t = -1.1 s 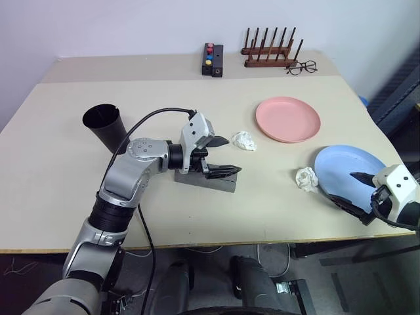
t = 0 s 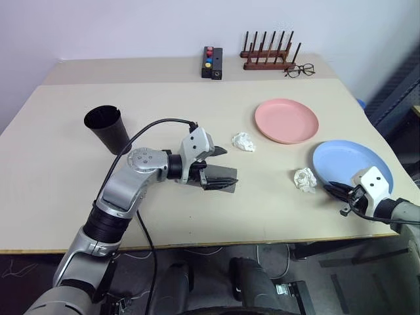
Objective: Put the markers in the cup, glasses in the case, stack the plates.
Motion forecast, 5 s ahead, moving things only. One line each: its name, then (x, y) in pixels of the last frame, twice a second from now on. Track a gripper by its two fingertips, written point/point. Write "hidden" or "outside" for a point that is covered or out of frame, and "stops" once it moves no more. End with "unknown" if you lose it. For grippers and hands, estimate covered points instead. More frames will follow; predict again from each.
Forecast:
blue plate: (352, 170) (336, 139) (311, 119) (295, 116) (286, 116) stops
crumpled white tissue: (304, 180) (304, 180) (304, 180) (304, 180) (304, 180) (304, 180) (306, 179) (303, 164) (288, 130) (280, 123) (278, 122)
left gripper: (238, 180)/(228, 152) (238, 175)/(226, 148) (232, 169)/(218, 142) (229, 165)/(210, 141) (228, 166)/(208, 142) (229, 180)/(216, 153) (228, 192)/(219, 163) (228, 189)/(217, 160) (227, 182)/(213, 154) (223, 181)/(207, 154) (217, 181)/(200, 155)
right gripper: (324, 186)/(329, 182) (310, 156)/(315, 151) (288, 140)/(291, 135) (272, 134)/(277, 122) (268, 138)/(282, 112) (292, 171)/(305, 146) (299, 182)/(310, 166) (295, 167)/(302, 159) (278, 133)/(287, 123) (255, 135)/(269, 114) (237, 146)/(250, 125)

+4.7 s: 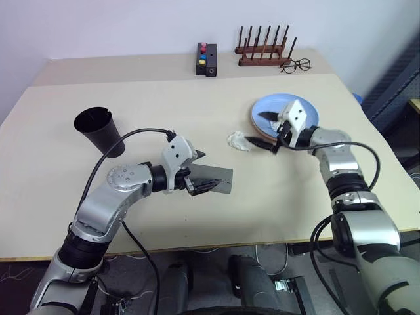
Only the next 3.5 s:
crumpled white tissue: (242, 141) (242, 141) (238, 139) (247, 126) (265, 115) (270, 124) stops
left gripper: (222, 180)/(206, 154) (214, 181)/(196, 155) (210, 180)/(192, 155) (208, 179)/(190, 154) (208, 178)/(189, 153) (195, 178)/(173, 157) (171, 192)/(148, 173) (159, 200)/(136, 180)
right gripper: (244, 136)/(257, 114) (232, 153)/(245, 132) (234, 147)/(242, 136) (246, 130)/(253, 125) (261, 111)/(275, 101) (261, 127)/(278, 105) (298, 169)/(313, 146) (318, 186)/(336, 165)

